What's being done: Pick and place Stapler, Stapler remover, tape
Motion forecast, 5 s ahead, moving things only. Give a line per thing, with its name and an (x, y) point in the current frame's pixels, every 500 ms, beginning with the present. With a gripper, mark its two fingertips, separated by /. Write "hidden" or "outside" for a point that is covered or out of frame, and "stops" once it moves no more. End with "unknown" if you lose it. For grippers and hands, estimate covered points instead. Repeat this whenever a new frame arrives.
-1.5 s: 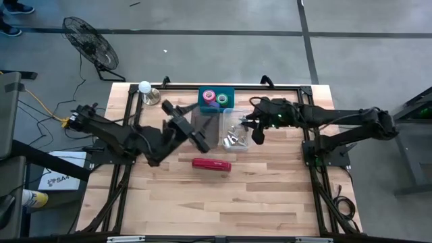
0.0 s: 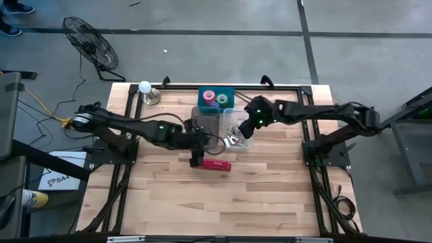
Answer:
red stapler: (211, 165) (211, 165) (211, 165) (212, 164) (213, 163) (215, 162) (212, 151) (211, 144) (205, 136) (202, 127) (202, 126)
robot's left gripper: (204, 135)/(207, 147) (209, 155)/(207, 166) (215, 160)/(210, 173) (218, 161)/(216, 170) (217, 163)/(216, 169) (222, 160)/(220, 166) (222, 146)/(221, 152) (217, 136)/(220, 142) (206, 127)/(211, 130) (203, 120)/(208, 122) (202, 119)/(207, 120)
robot's right gripper: (238, 129)/(242, 124) (249, 124)/(253, 119) (253, 129)/(257, 124) (253, 129)/(257, 124) (253, 129)/(257, 124) (253, 129)/(257, 124) (254, 128)/(258, 123) (263, 119)/(267, 113) stops

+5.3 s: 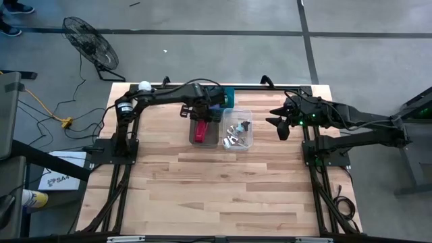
robot's left gripper: (200, 120)/(205, 121) (198, 117)/(204, 118) (197, 117)/(203, 118) (195, 119)/(207, 122) (201, 116)/(212, 123) (193, 108)/(204, 118) (171, 104)/(181, 117) (169, 118)/(173, 132) (158, 123)/(159, 135) (165, 130)/(165, 142) (171, 136)/(170, 147)
robot's right gripper: (266, 119)/(269, 112) (266, 119)/(269, 112) (266, 119)/(269, 112) (266, 119)/(269, 112) (266, 119)/(269, 112) (265, 119)/(269, 112) (265, 120)/(268, 113) (265, 125)/(267, 118) (264, 127)/(266, 121) (255, 131)/(255, 124) (262, 131)/(261, 124)

